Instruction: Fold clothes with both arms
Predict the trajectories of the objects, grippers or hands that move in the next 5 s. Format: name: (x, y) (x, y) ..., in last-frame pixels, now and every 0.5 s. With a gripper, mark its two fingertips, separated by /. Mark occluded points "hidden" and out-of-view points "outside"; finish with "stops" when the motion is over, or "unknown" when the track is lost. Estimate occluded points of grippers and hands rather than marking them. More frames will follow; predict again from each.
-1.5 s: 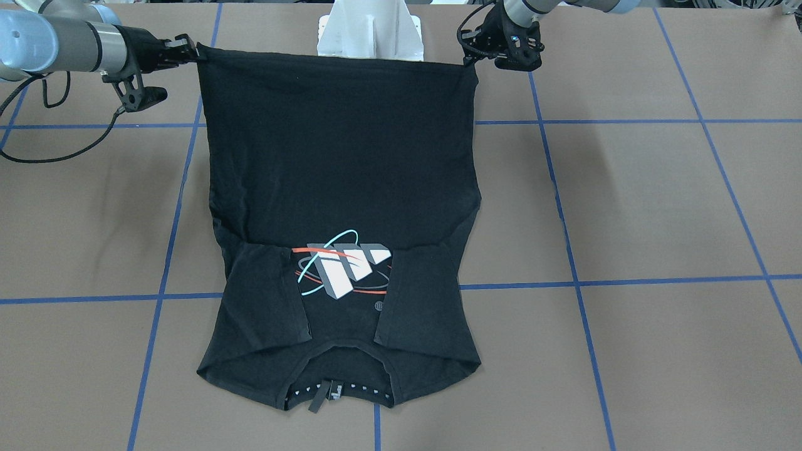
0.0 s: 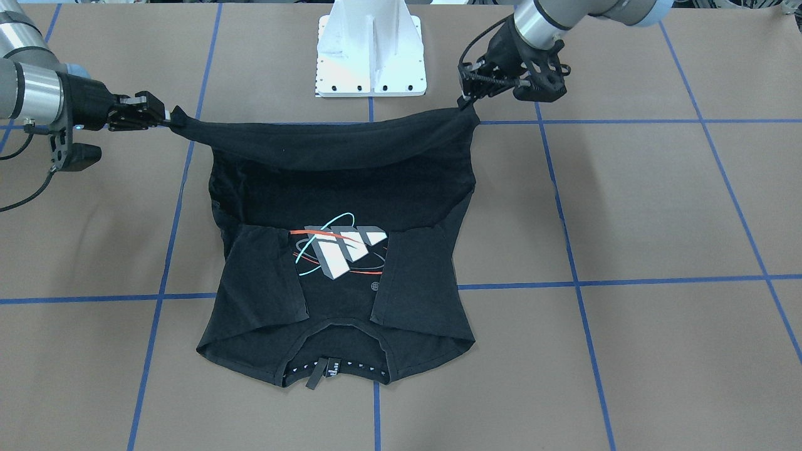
black T-shirt: (341, 246) (340, 256) (338, 267) (337, 278) (336, 280) (336, 282) stops
robot's left gripper: (460, 108)/(460, 108) (475, 159)/(475, 159) (479, 198)/(479, 198) (482, 228)/(482, 228) (503, 260)/(502, 260) (491, 274)/(491, 274) (484, 274)/(484, 274) (487, 275)/(486, 275) (499, 283)/(499, 283) (507, 290)/(506, 290) (505, 292)/(505, 292)
robot's right gripper: (183, 121)/(182, 122) (191, 182)/(190, 183) (177, 233)/(176, 233) (164, 273)/(163, 273) (158, 293)/(157, 293) (165, 307)/(164, 307) (184, 310)/(183, 310) (178, 314)/(177, 314) (163, 322)/(162, 322) (157, 327)/(156, 327) (156, 331)/(155, 331)

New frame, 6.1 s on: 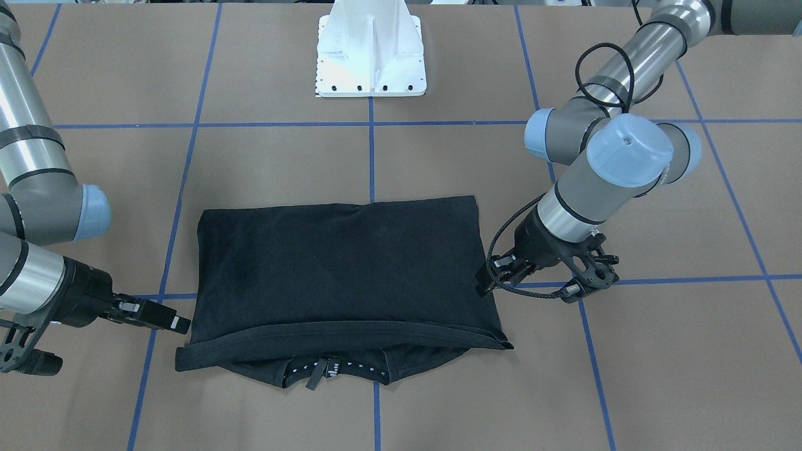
black T-shirt: (341, 287) (341, 287) (341, 287) (341, 287) (341, 287) (340, 287) (349, 271) (354, 247) (357, 217) (358, 208) (358, 209)
robot's left gripper: (507, 285)/(483, 294) (514, 277)/(475, 290) (511, 271)/(471, 282) (510, 269)/(470, 280) (510, 268)/(470, 279) (511, 268)/(471, 279) (516, 269)/(476, 281) (521, 269)/(482, 281) (520, 268)/(482, 280) (515, 259)/(477, 269) (515, 237)/(479, 246)
robot's right gripper: (188, 326)/(167, 324) (191, 301)/(158, 297) (211, 246)/(179, 244) (220, 231)/(189, 229) (225, 226)/(197, 224) (216, 213)/(212, 213) (244, 177)/(243, 177) (291, 105)/(290, 105) (318, 65)/(317, 65) (333, 76)/(309, 82) (330, 109)/(297, 118)

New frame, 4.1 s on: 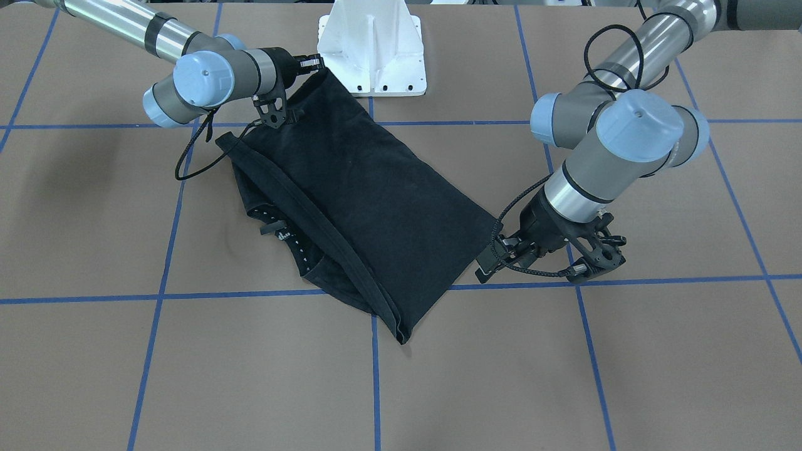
black T-shirt: (358, 208) (358, 208) (358, 209) (358, 209) (358, 209) (358, 209) (358, 209) (358, 209) (368, 215) (380, 223) (387, 232)
robot's left gripper: (519, 267)/(481, 279) (516, 251)/(478, 260) (515, 234)/(480, 243) (514, 225)/(480, 234) (504, 220)/(473, 228) (503, 222)/(476, 229) (502, 223)/(476, 229) (493, 225)/(479, 228) (487, 225)/(487, 225) (506, 237)/(506, 237) (518, 273)/(517, 273)
robot's right gripper: (321, 62)/(318, 63) (334, 86)/(306, 93) (328, 117)/(294, 126) (325, 131)/(292, 139) (324, 133)/(291, 142) (323, 134)/(290, 143) (323, 135)/(290, 143) (323, 135)/(290, 144) stops

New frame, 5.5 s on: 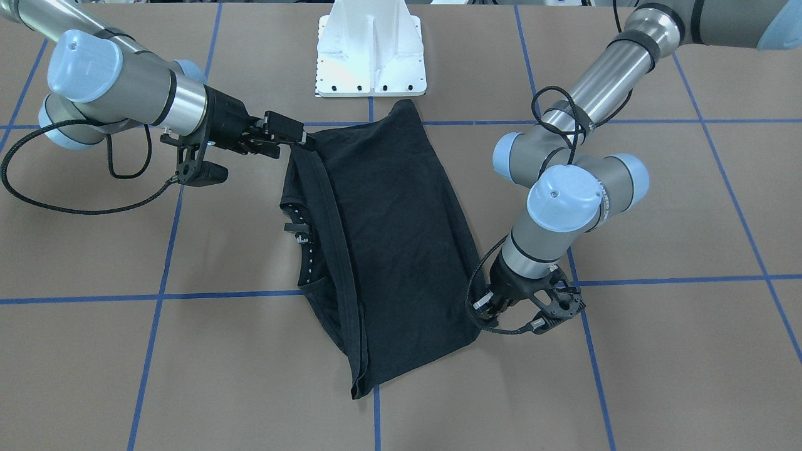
black T-shirt: (382, 246) (383, 260) (385, 265) (387, 270) stops
robot's left gripper: (489, 319)/(488, 319) (474, 354)/(473, 354) (474, 371)/(474, 371) (488, 366)/(458, 379) (529, 347)/(486, 356) (556, 314)/(516, 319) (594, 281)/(554, 281) (606, 271)/(567, 271) (610, 265)/(571, 265) stops
robot's right gripper: (314, 145)/(281, 153) (309, 148)/(277, 155) (308, 147)/(276, 155) (308, 146)/(276, 154) (307, 157)/(275, 166) (312, 170)/(276, 181) (315, 182)/(275, 195) (328, 171)/(283, 182) (354, 144)/(307, 149) (355, 143)/(312, 147) (351, 148)/(311, 155)

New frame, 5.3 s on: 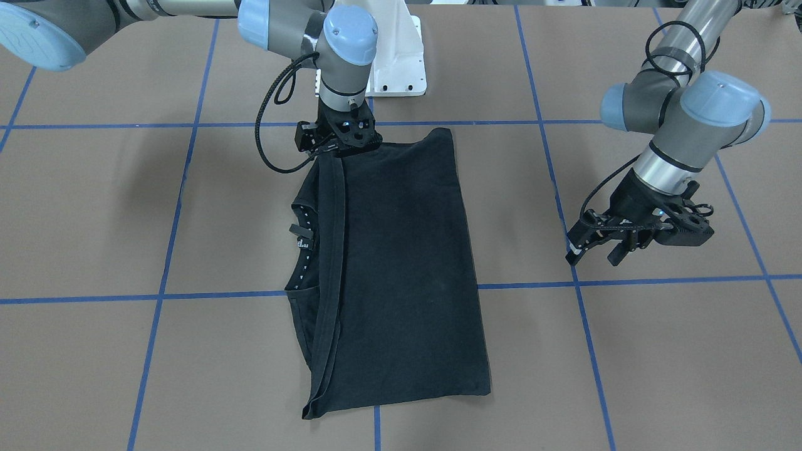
robot's right gripper: (353, 148)/(315, 158) (350, 156)/(312, 166) (346, 163)/(308, 173) (345, 167)/(307, 177) (346, 172)/(308, 182) (341, 174)/(303, 184) (336, 177)/(297, 185) (314, 181)/(274, 189) (282, 170)/(240, 177) (293, 170)/(251, 178) (318, 180)/(277, 189)

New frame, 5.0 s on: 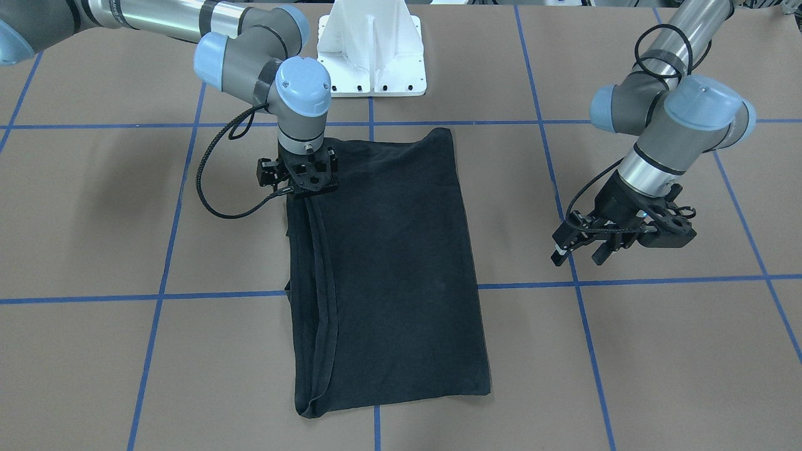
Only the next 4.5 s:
robot's right gripper: (317, 180)/(276, 189) (317, 182)/(277, 190) (309, 189)/(268, 197) (289, 198)/(246, 204) (289, 197)/(245, 204) (306, 185)/(264, 194) (314, 179)/(274, 189) (309, 185)/(268, 195) (299, 194)/(257, 202) (278, 199)/(235, 207)

